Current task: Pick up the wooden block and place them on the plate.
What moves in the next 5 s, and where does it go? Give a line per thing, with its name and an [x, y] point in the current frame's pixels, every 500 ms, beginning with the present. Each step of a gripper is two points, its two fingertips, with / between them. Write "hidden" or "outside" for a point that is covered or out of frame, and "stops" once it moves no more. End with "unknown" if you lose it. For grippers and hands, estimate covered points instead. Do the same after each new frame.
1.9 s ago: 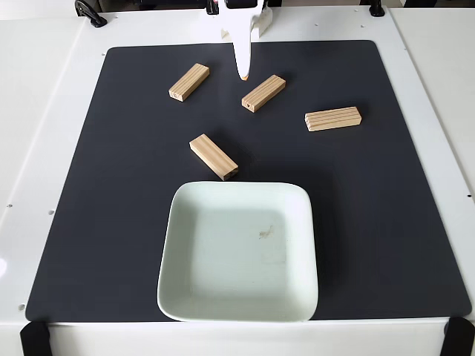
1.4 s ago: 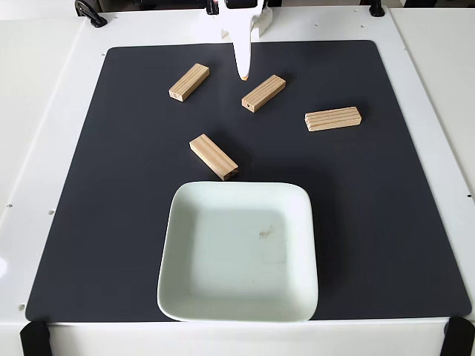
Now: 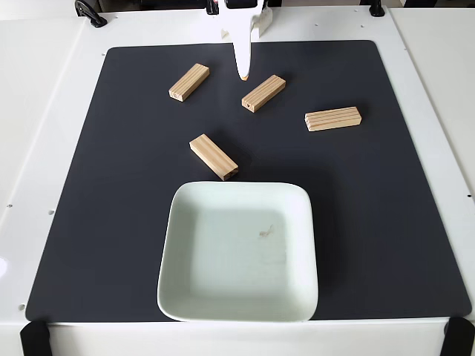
gripper: [243, 82]/[243, 82] [243, 82]/[243, 82] [243, 82]/[243, 82] [243, 82]/[243, 82] [251, 77]/[251, 77] [263, 17]/[263, 17] [319, 55]/[319, 55] [326, 65]/[343, 81] [323, 67]/[348, 100] [324, 91]/[346, 129] [324, 100]/[346, 138]

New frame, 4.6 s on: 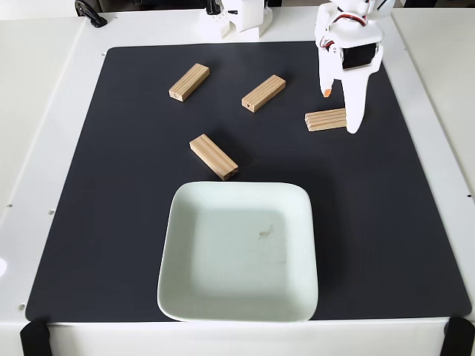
wooden block: [333, 119] [333, 119] [333, 119] [333, 119] [333, 119] [328, 120] [315, 122] [301, 125] [278, 176] [247, 258] [228, 260]
gripper: [324, 94]/[346, 132] [327, 103]/[349, 140] [323, 102]/[344, 140] [321, 102]/[342, 140] [316, 106]/[335, 145] [316, 106]/[335, 145] [322, 115]/[327, 123] [339, 121]/[345, 126] [250, 189]/[248, 189] [246, 259]/[244, 264] [229, 262]/[226, 267]

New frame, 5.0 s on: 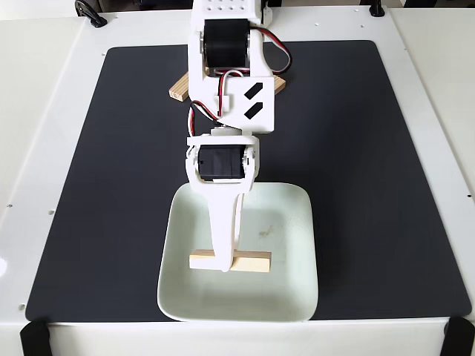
wooden block: [230, 261] [223, 265] [223, 275] stops
gripper: [230, 263]/[227, 268] [219, 257]/[215, 263] [219, 256]/[204, 281] [218, 164]/[217, 165] [237, 93]/[237, 93] [224, 95]/[224, 95] [223, 109]/[222, 109] [220, 112]/[193, 126] [214, 139]/[186, 155] [225, 136]/[199, 153] [224, 138]/[186, 162]

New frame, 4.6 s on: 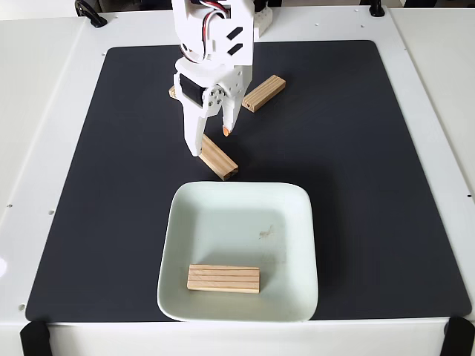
wooden block: [214, 157] [214, 157] [214, 157] [214, 157] [215, 157] [224, 144] [240, 100] [205, 116] [214, 244] [236, 277] [243, 274]
gripper: [225, 136]/[199, 153] [224, 142]/[188, 166] [219, 149]/[183, 174] [220, 152]/[185, 177] [224, 153]/[207, 166] [228, 148]/[219, 154] [250, 94]/[243, 98] [206, 126]/[204, 122] [216, 261]/[215, 264] [232, 281]/[233, 286] [242, 274]/[243, 280]

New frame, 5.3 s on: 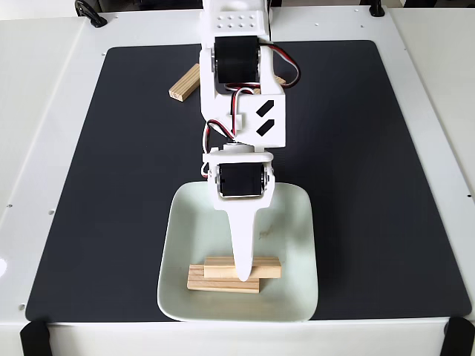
wooden block: [242, 268] [251, 284] [255, 290] stops
gripper: [242, 269]/[243, 276] [265, 265]/[269, 279] [264, 223]/[268, 233] [250, 116]/[250, 117] [226, 62]/[227, 62] [169, 35]/[169, 35] [173, 49]/[196, 64] [166, 78]/[195, 96] [180, 76]/[210, 93] [181, 76]/[211, 92] [181, 77]/[189, 81]

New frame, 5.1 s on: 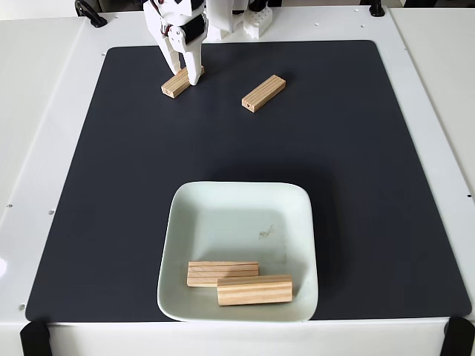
wooden block: [183, 80] [187, 80] [187, 87] [221, 164] [250, 233] [251, 236] [254, 241] stops
gripper: [181, 77]/[189, 81] [183, 83]/[189, 87] [196, 80]/[195, 77] [215, 193]/[212, 197] [256, 236]/[257, 242] [255, 237]/[255, 244] [248, 208]/[245, 229] [243, 101]/[243, 102] [254, 53]/[254, 53] [260, 83]/[260, 83] [255, 81]/[255, 81]

